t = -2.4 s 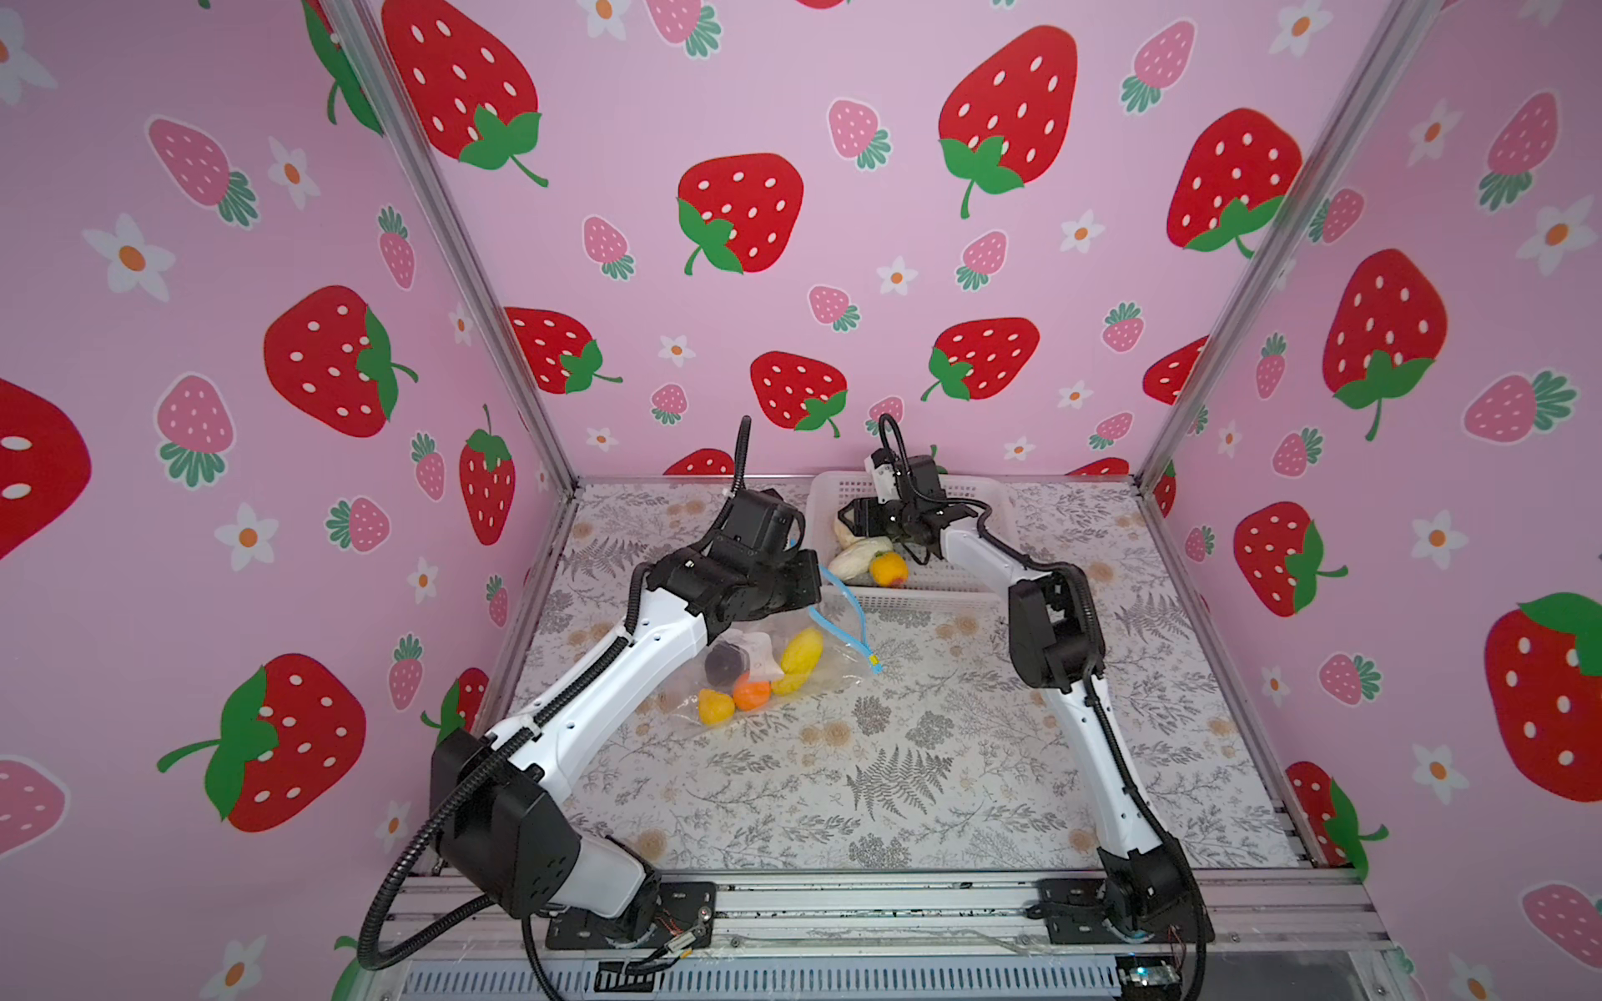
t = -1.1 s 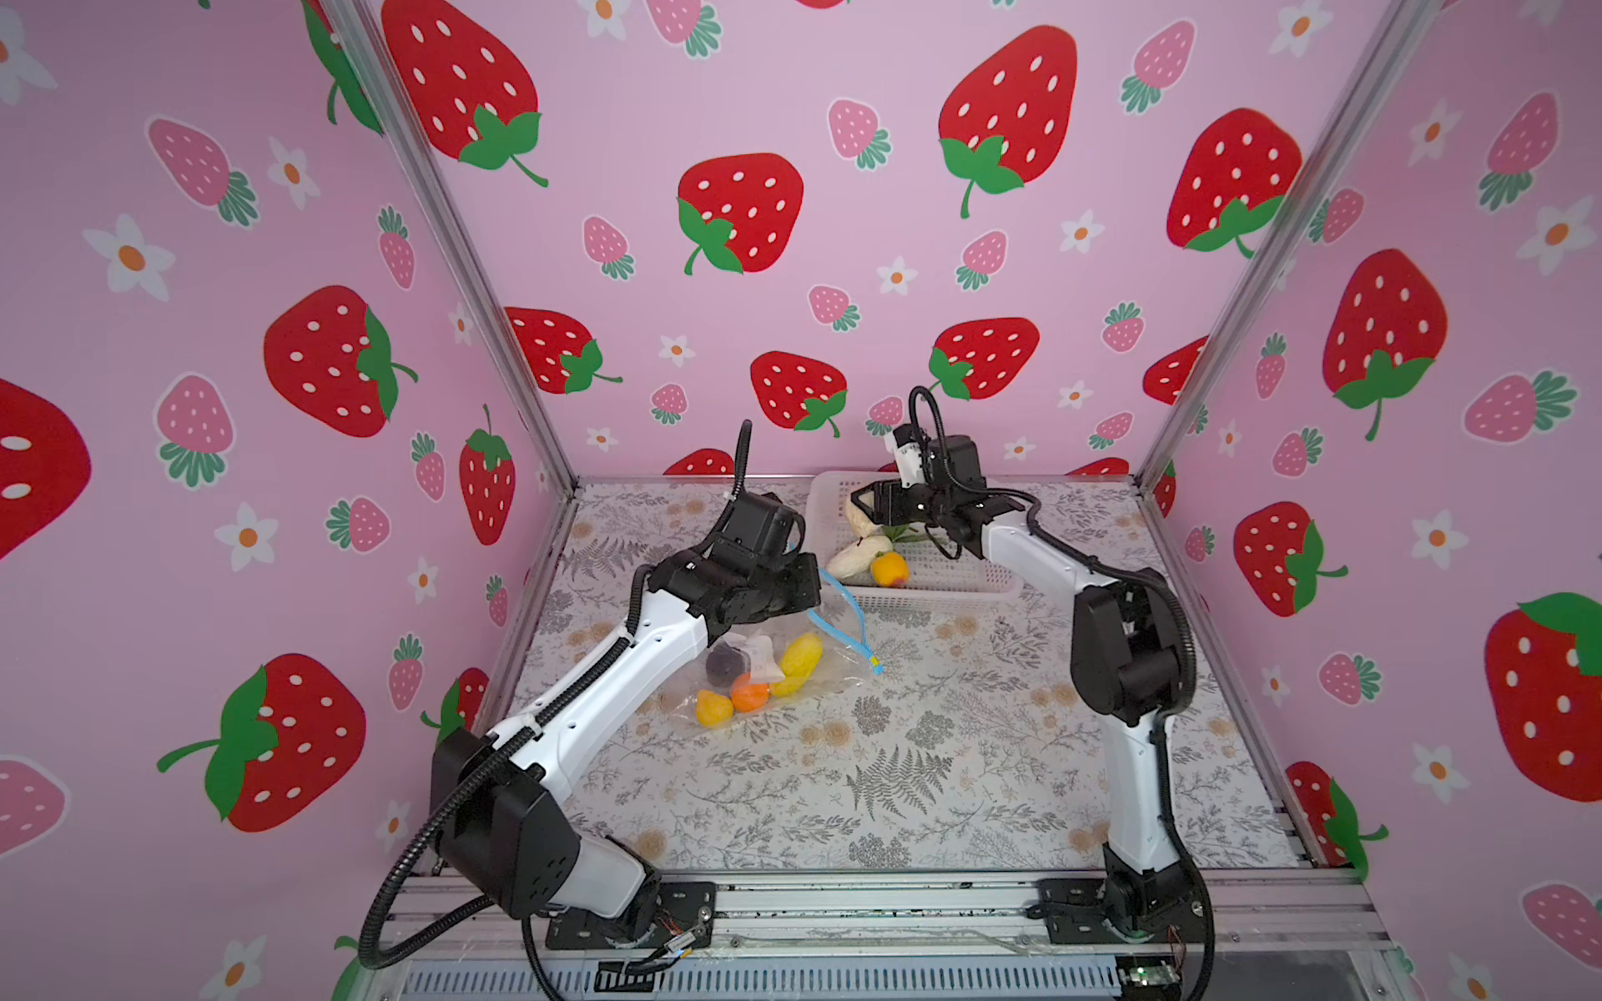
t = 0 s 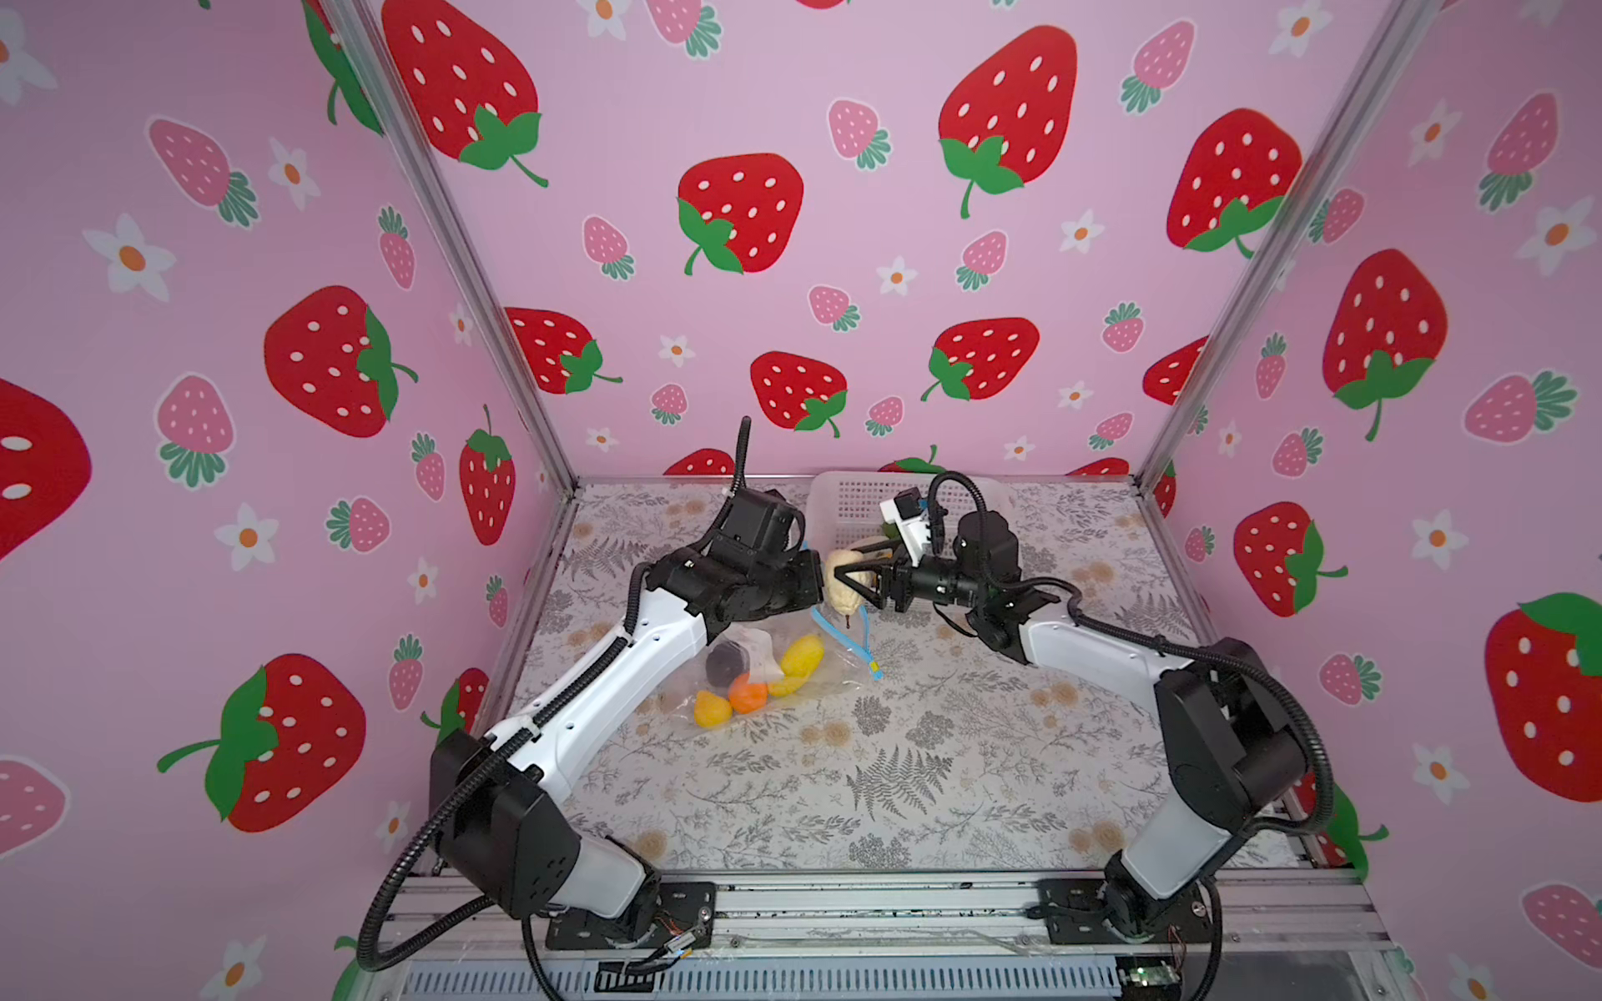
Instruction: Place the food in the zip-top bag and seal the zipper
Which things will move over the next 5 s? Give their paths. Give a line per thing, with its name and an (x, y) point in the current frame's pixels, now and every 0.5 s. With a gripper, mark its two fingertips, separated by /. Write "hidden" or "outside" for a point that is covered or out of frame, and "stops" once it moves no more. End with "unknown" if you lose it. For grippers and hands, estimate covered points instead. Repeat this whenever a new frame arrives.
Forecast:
beige round toy food: (846, 576) (845, 580) (844, 585) (834, 600) (809, 628) (802, 638) stops
robot's right gripper: (838, 569)/(851, 555) (828, 579)/(841, 566) (821, 581)/(834, 570) (810, 581)/(823, 574) (800, 581)/(817, 577) (797, 582)/(814, 579) (806, 572)/(824, 567) (856, 531)/(881, 525) (881, 528)/(910, 519) (884, 549)/(916, 541) (874, 554)/(906, 546)

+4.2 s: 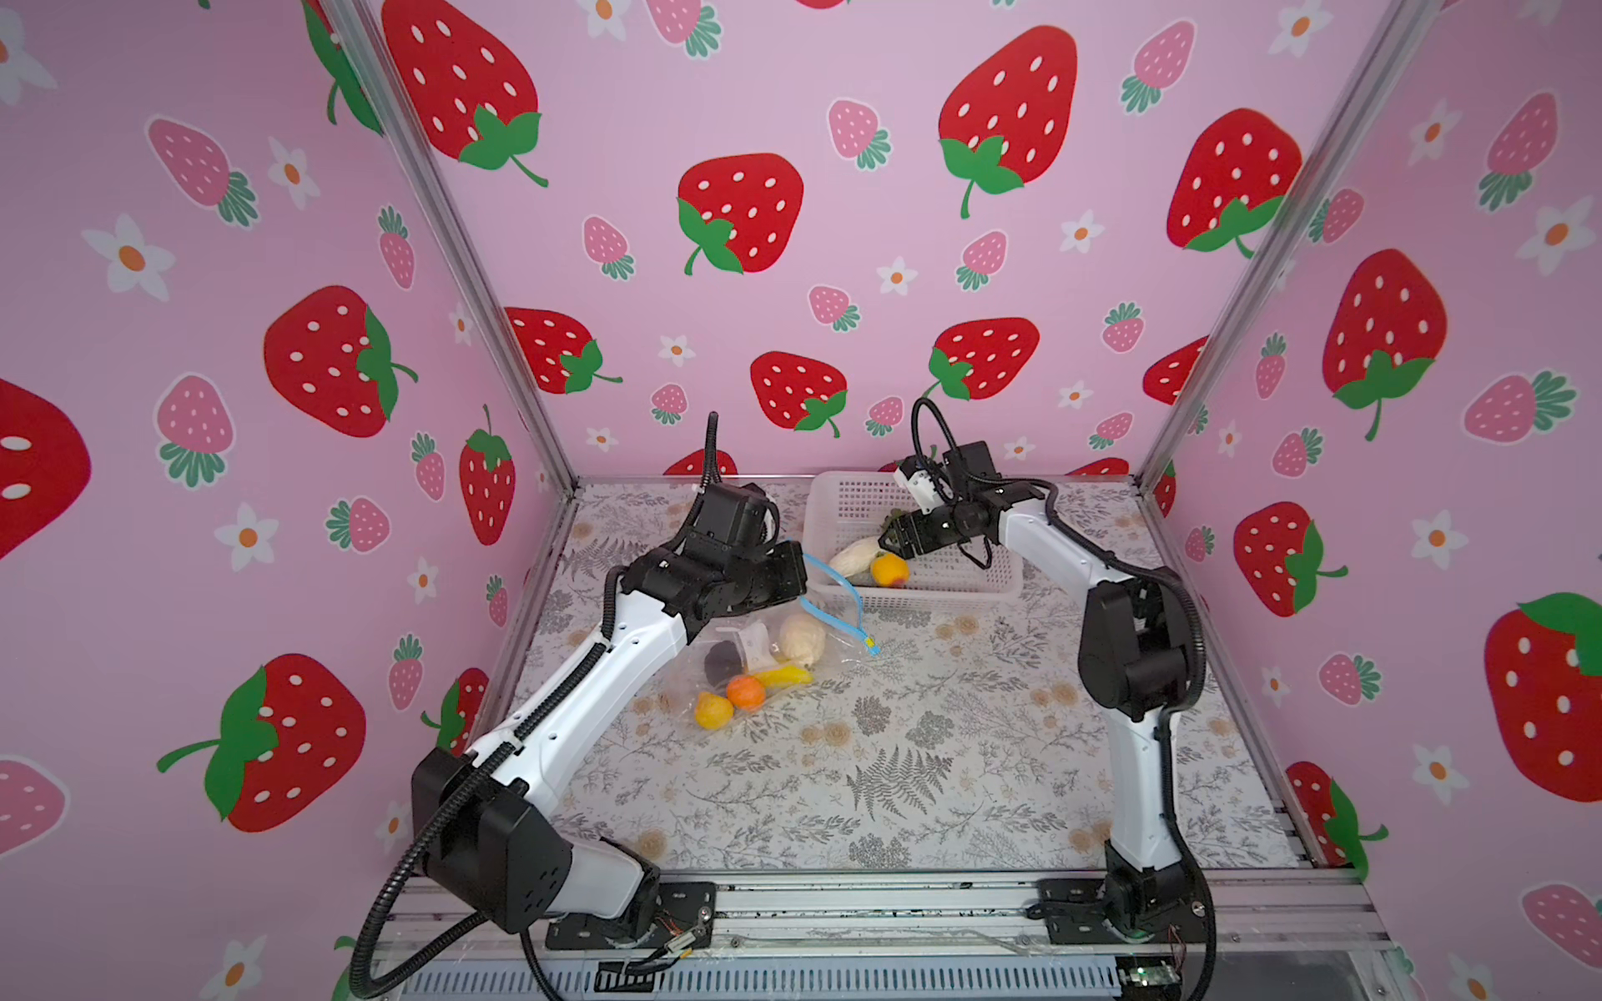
yellow-orange toy peach: (889, 568) (889, 568) (889, 568) (886, 570) (886, 571) (886, 571) (889, 567) (892, 562) (885, 565) (871, 571) (857, 578)
slim dark eggplant: (941, 588) (941, 588) (941, 588) (929, 588) (918, 588) (916, 588) (913, 588) (908, 588) hidden hidden hidden
robot's right gripper: (881, 538)/(912, 530) (879, 552)/(911, 544) (868, 559)/(900, 550) (869, 568)/(901, 557) (867, 573)/(898, 562) (868, 566)/(894, 557) (870, 565)/(894, 558) (877, 559)/(899, 553) (883, 545)/(906, 539) (888, 529)/(910, 525) (864, 557)/(880, 551)

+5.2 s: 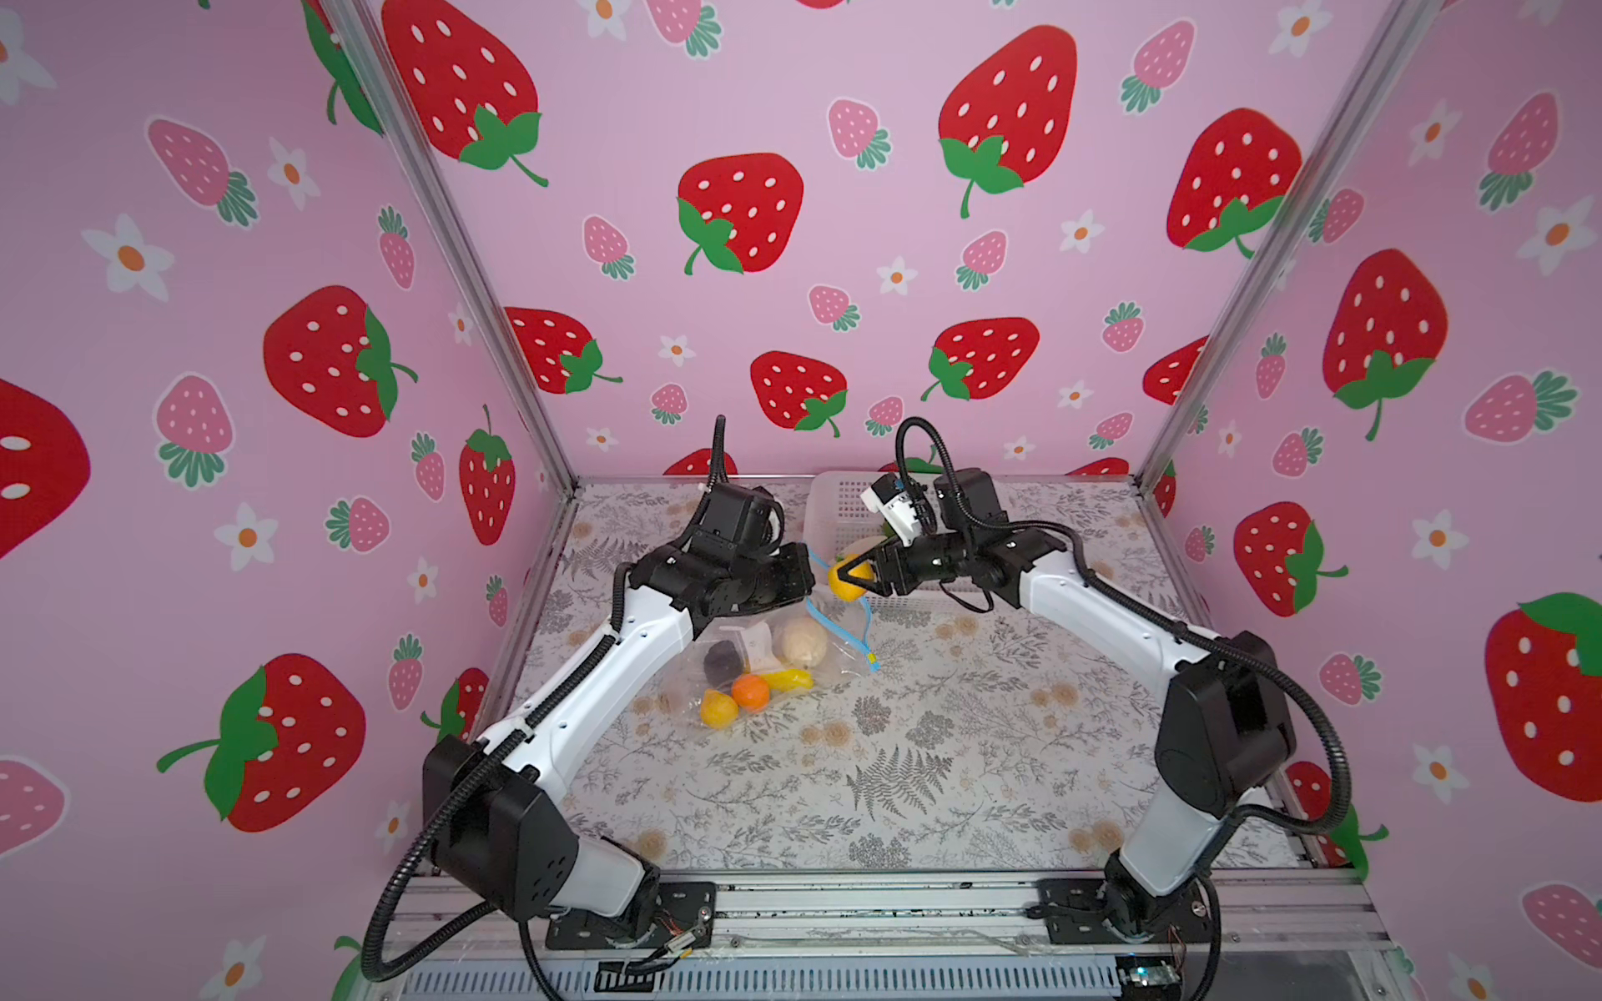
beige round toy food: (801, 641) (799, 641) (797, 643) (794, 646) (790, 645) (789, 643) (780, 642) (775, 641) (763, 635) (748, 632) (738, 633)
yellow-orange toy peach: (851, 581) (835, 590) (826, 604) (824, 624) (824, 635) (824, 633) (813, 634) (808, 637) (789, 650) stops
robot's left gripper: (813, 574)/(813, 574) (813, 568)/(814, 568) (813, 567)/(813, 567) (811, 566)/(812, 566) (811, 566)/(811, 565) (806, 562)/(806, 562) (798, 559)/(798, 559) (796, 559)/(796, 559) (781, 555)/(781, 555) (755, 552)/(755, 552) (764, 563)/(764, 563)
robot's right gripper: (840, 570)/(855, 561) (822, 592)/(835, 585) (807, 605)/(822, 597) (804, 606)/(822, 596) (804, 605)/(824, 594) (817, 578)/(840, 566) (851, 588)/(876, 586) (847, 599)/(852, 599) (829, 583)/(829, 583) (808, 569)/(808, 569) (817, 557)/(835, 555)

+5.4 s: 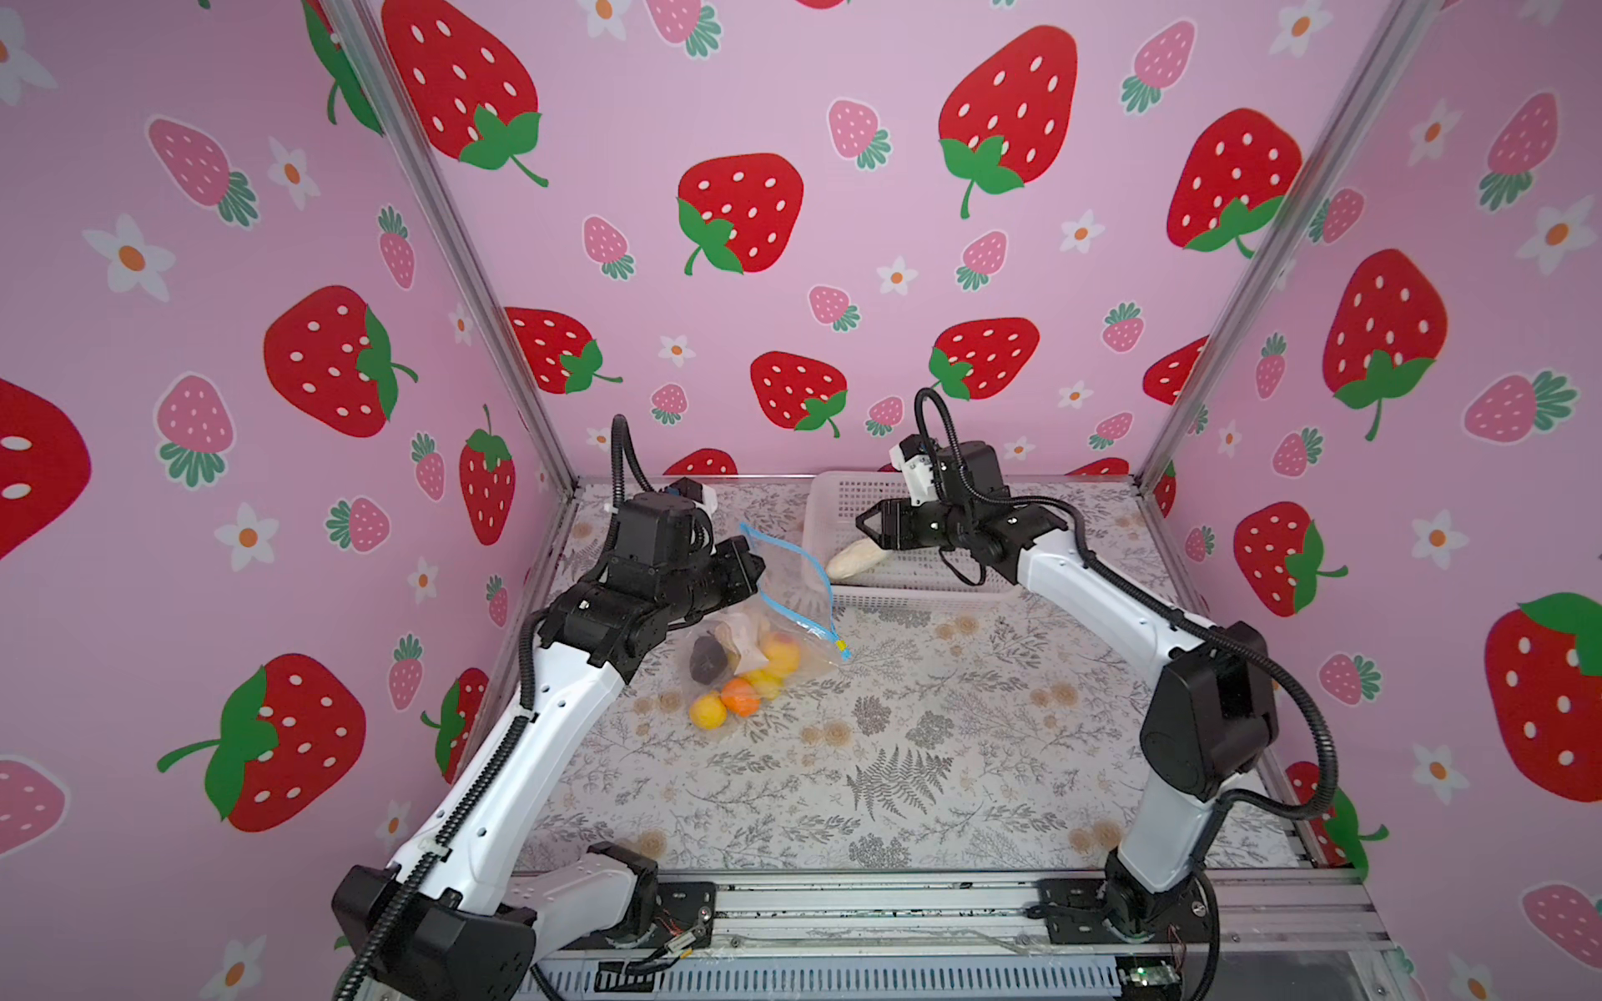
robot's right gripper: (855, 518)/(878, 518) (879, 502)/(909, 515) (870, 513)/(899, 531) (862, 519)/(892, 540) (861, 536)/(891, 556) (861, 534)/(886, 552) (860, 537)/(892, 558) (860, 542)/(894, 563) (858, 542)/(882, 559) (856, 537)/(876, 551) (857, 519)/(876, 533)

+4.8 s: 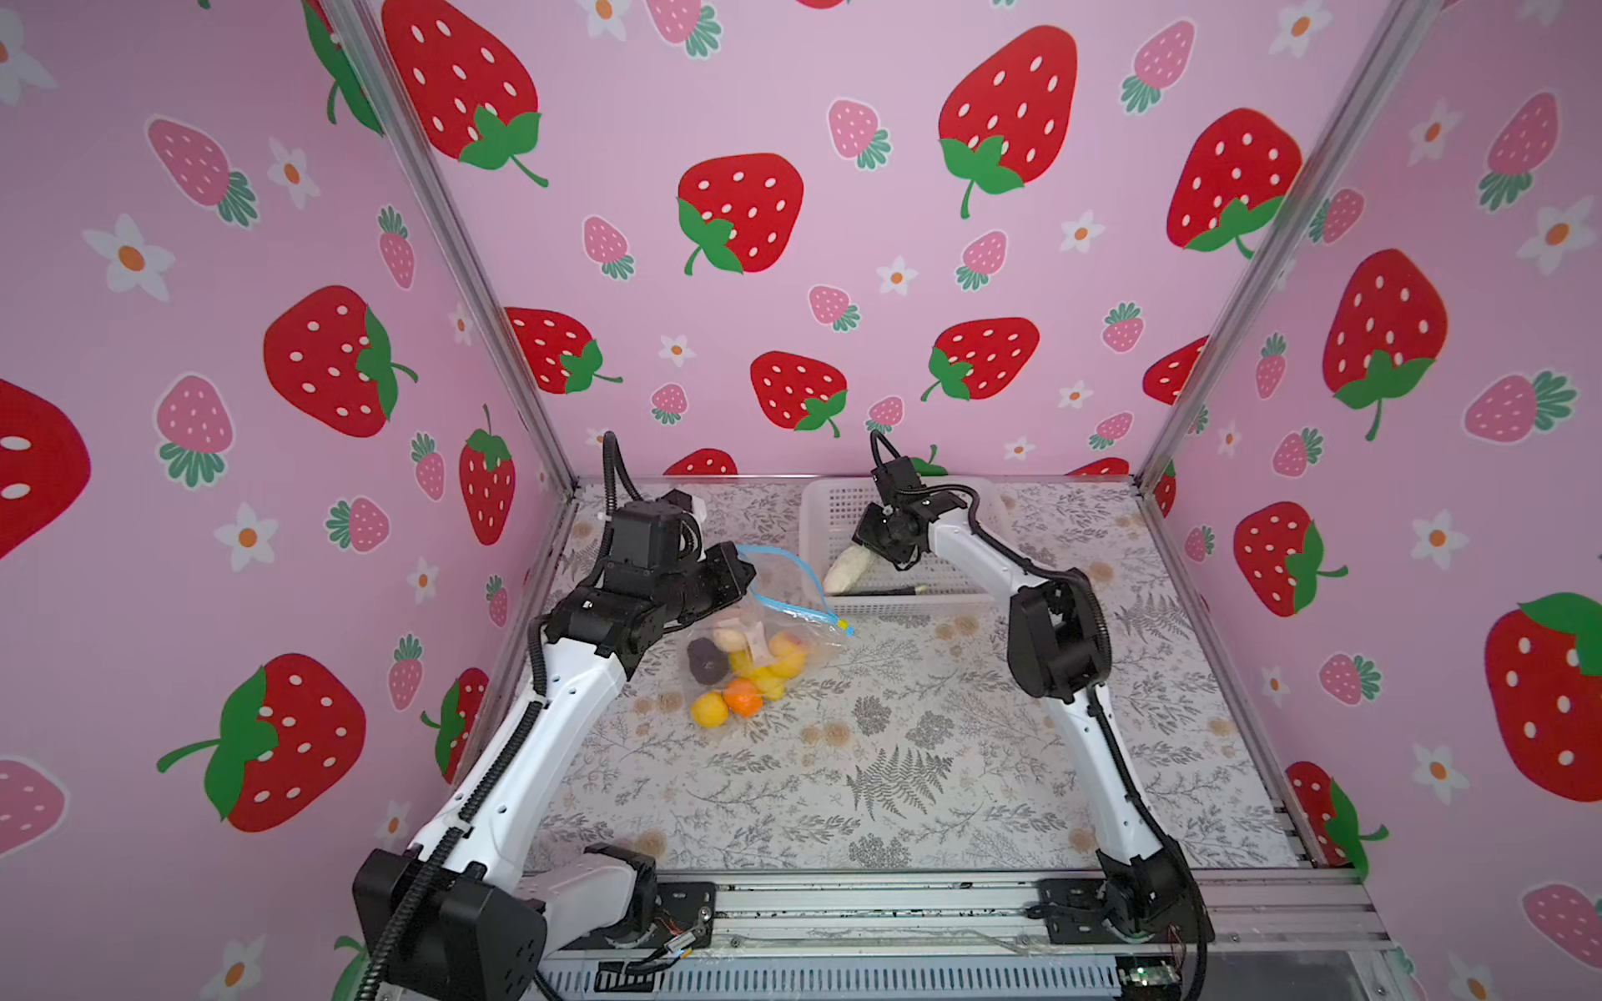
white radish with green leaves: (861, 558) (865, 558) (865, 560) (864, 562) (862, 565) (863, 522) (856, 490) (842, 472) (815, 480) (800, 500) (789, 513)
robot's right gripper: (857, 530)/(876, 543) (859, 514)/(886, 533) (850, 532)/(886, 553) (843, 551)/(877, 569) (847, 551)/(868, 562) (850, 520)/(871, 531) (864, 463)/(885, 472) (832, 468)/(851, 470) (796, 486)/(814, 484) (778, 509)/(798, 506) (773, 526)/(793, 518)

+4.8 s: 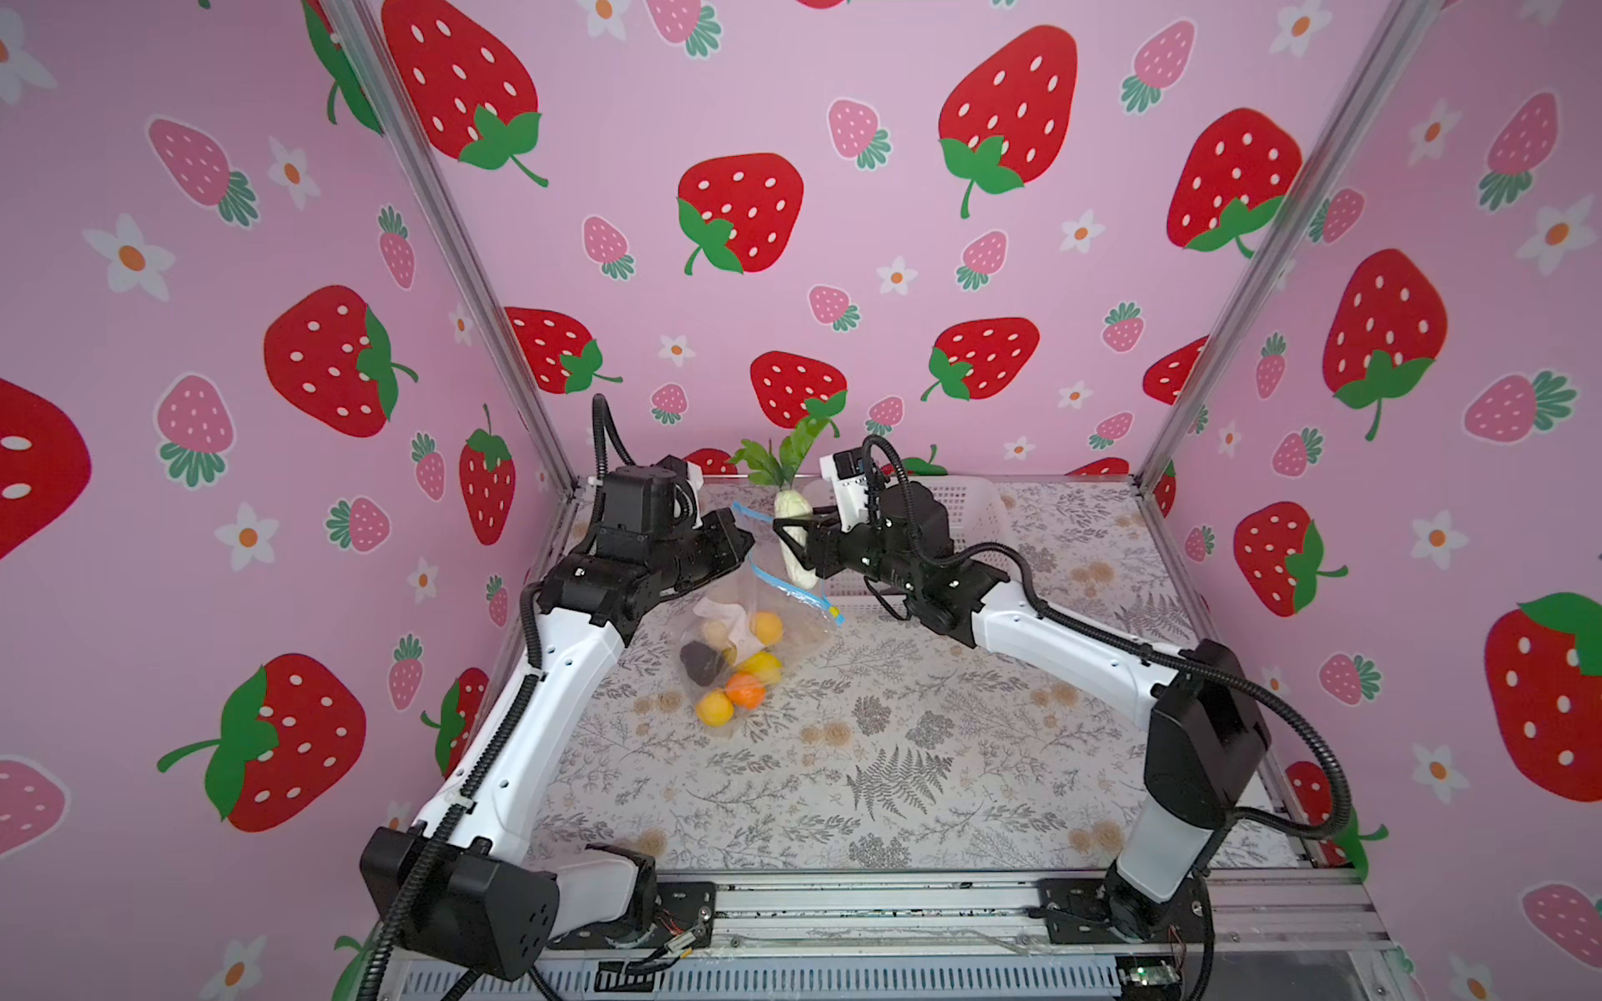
white radish with green leaves: (793, 508) (784, 521) (776, 608) (776, 608) (779, 608) (780, 608) (776, 604) (771, 588) (762, 576) (748, 609) (757, 622)
small orange fruit: (743, 688) (743, 688) (743, 691) (743, 691) (743, 692) (743, 693) (745, 691) (758, 678) (769, 664) (731, 691) (733, 701)
round yellow fruit: (713, 708) (713, 708) (713, 708) (713, 708) (712, 708) (711, 708) (715, 708) (732, 699) (743, 686) (701, 711) (703, 717)
robot's left gripper: (749, 536)/(749, 536) (749, 536)/(749, 536) (748, 535)/(748, 535) (747, 535)/(747, 535) (746, 535)/(746, 534) (746, 535)/(746, 535) (745, 534)/(745, 534) (736, 525)/(736, 525) (703, 516)/(703, 516) (711, 537)/(711, 537) (732, 539)/(732, 539)
robot's right gripper: (774, 521)/(795, 514) (769, 536)/(789, 527) (766, 541)/(789, 531) (796, 521)/(820, 513) (804, 549)/(820, 550) (803, 558)/(810, 559) (804, 553)/(804, 553) (799, 535)/(800, 535) (785, 518)/(785, 518) (786, 560)/(787, 560) (805, 538)/(818, 540)

